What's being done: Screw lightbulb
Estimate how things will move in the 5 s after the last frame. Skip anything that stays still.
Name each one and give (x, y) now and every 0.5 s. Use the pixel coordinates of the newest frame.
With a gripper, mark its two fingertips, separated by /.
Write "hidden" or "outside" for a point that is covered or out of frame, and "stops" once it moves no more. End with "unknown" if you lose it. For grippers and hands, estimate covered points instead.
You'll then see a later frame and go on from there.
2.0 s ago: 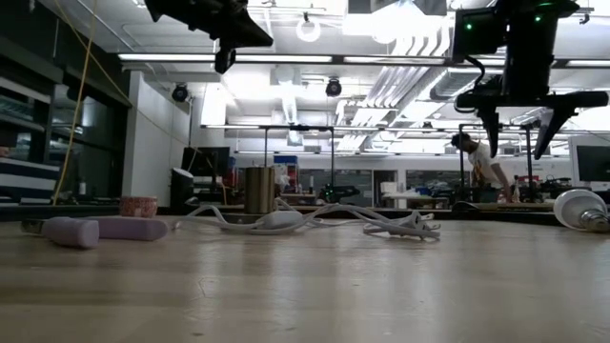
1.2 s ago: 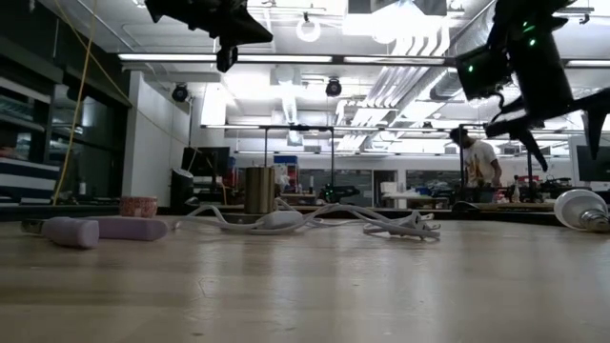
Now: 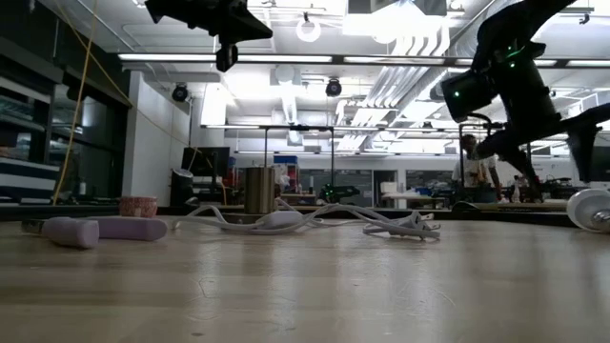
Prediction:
white light bulb: (593, 211) (597, 211) (597, 211) (597, 211) (589, 210) (590, 210) (591, 210) (553, 206) (498, 208) (483, 210) (525, 210)
robot's left gripper: (271, 35)/(271, 35) (271, 35)/(271, 35) (271, 35)/(271, 35) (271, 35)/(271, 35) (271, 35)/(271, 35) (271, 35)/(271, 35) (271, 35)/(271, 35) (271, 35)/(271, 34) (268, 27)/(268, 27) outside outside
robot's right gripper: (546, 195)/(591, 184) (580, 194)/outside (579, 197)/outside (570, 203)/outside (492, 223)/(535, 221) (545, 207)/(591, 194) (565, 209)/outside (554, 216)/(603, 204) (448, 207)/(487, 212) (409, 162)/(433, 169) (385, 126)/(401, 137)

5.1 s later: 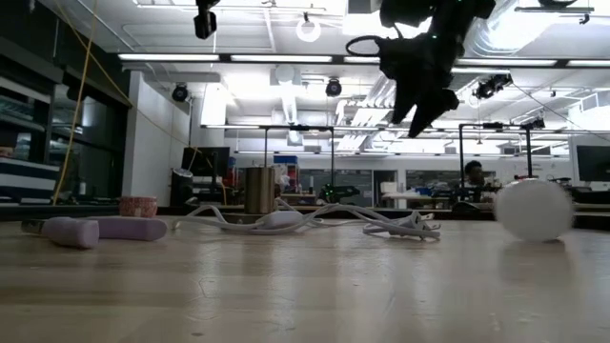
white light bulb: (534, 210) (599, 212) (567, 211) (535, 210) (548, 210) (571, 211) (553, 210) (534, 210) (487, 171) (415, 93) hidden
robot's right gripper: (394, 125)/(409, 139) (472, 131)/(499, 144) (596, 126)/outside (527, 132)/(528, 149) outside/(521, 195) outside/(517, 216) (589, 226)/(497, 218) (571, 237)/(498, 226) (530, 215)/(483, 205) (378, 65)/(376, 69) outside

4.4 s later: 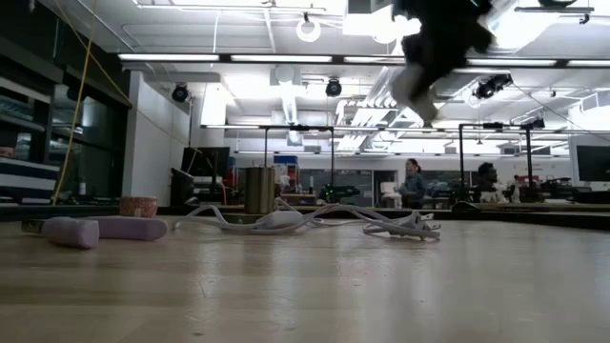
robot's right gripper: (408, 101)/(397, 98) outside outside outside outside outside outside outside outside outside outside

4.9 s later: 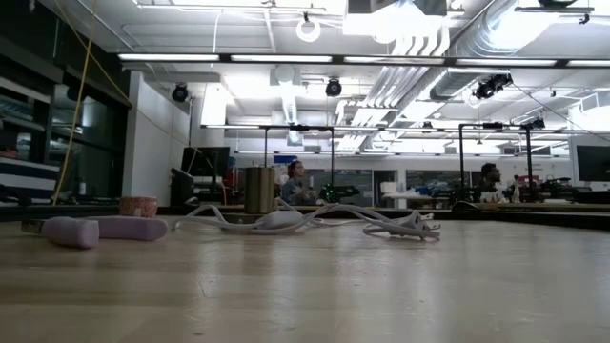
white light bulb: hidden hidden hidden hidden hidden hidden hidden hidden (395, 10) (384, 53) (368, 96)
metal lamp base with socket: (259, 197) (259, 197) (259, 197) (259, 197) (259, 197) (259, 197) (278, 198) (355, 202) (359, 202) stops
white power cord with switch and plug: (310, 220) (310, 220) (310, 220) (310, 220) (310, 220) (310, 220) (332, 222) (437, 228) (444, 228) stops
robot's left gripper: outside outside outside outside (234, 92)/(233, 84) (230, 195)/(231, 195) (247, 226)/(247, 226) (315, 223)/(315, 223) (305, 136)/(305, 136) (248, 116)/(248, 116) (248, 92)/(248, 92)
robot's right gripper: outside outside outside outside outside/(314, 4) outside outside outside outside/(386, 4) (391, 71)/(368, 86) (380, 96)/(352, 102)

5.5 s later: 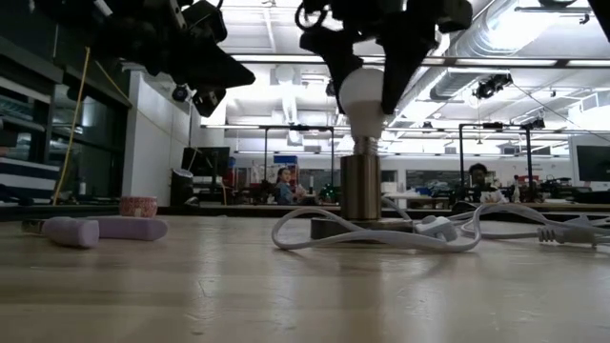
white light bulb: (365, 111) (359, 111) (353, 117) (350, 118) (347, 120) (344, 121) (344, 121) (346, 121) (347, 121) (352, 120) (355, 120)
metal lamp base with socket: (361, 202) (364, 202) (355, 202) (350, 202) (344, 202) (339, 202) (340, 202) (343, 202) stops
white power cord with switch and plug: (447, 229) (449, 229) (443, 228) (439, 228) (436, 228) (432, 228) (432, 228) (435, 228) stops
robot's left gripper: (254, 79)/(254, 79) (254, 80)/(254, 80) (253, 82)/(253, 82) (253, 82)/(253, 82) (253, 82)/(253, 82) (240, 134)/(240, 134) (264, 213)/(264, 213) (294, 224)/(294, 224) stops
robot's right gripper: (382, 113)/(345, 114) (377, 116)/(340, 115) (371, 123)/(334, 122) (358, 122)/(325, 120) (362, 136)/(330, 134) (358, 136)/(327, 134) (358, 136)/(326, 134) (359, 136)/(327, 134) (360, 135)/(328, 135) (359, 132)/(338, 137) (357, 131)/(342, 138)

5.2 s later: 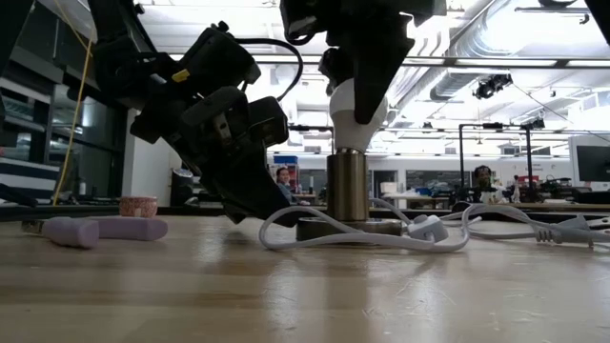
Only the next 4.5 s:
robot's left gripper: (297, 224)/(297, 224) (298, 224)/(298, 224) (299, 225)/(299, 225) (282, 205)/(282, 205) (280, 199)/(280, 199) (287, 193)/(287, 193) stops
robot's right gripper: (360, 131)/(345, 137) (351, 114)/(338, 124) (361, 116)/(344, 122) (359, 116)/(340, 119) (373, 117)/(345, 119) (372, 125)/(340, 127) (369, 138)/(340, 139) (364, 139)/(344, 140) (359, 138)/(350, 140) (347, 136)/(358, 140)

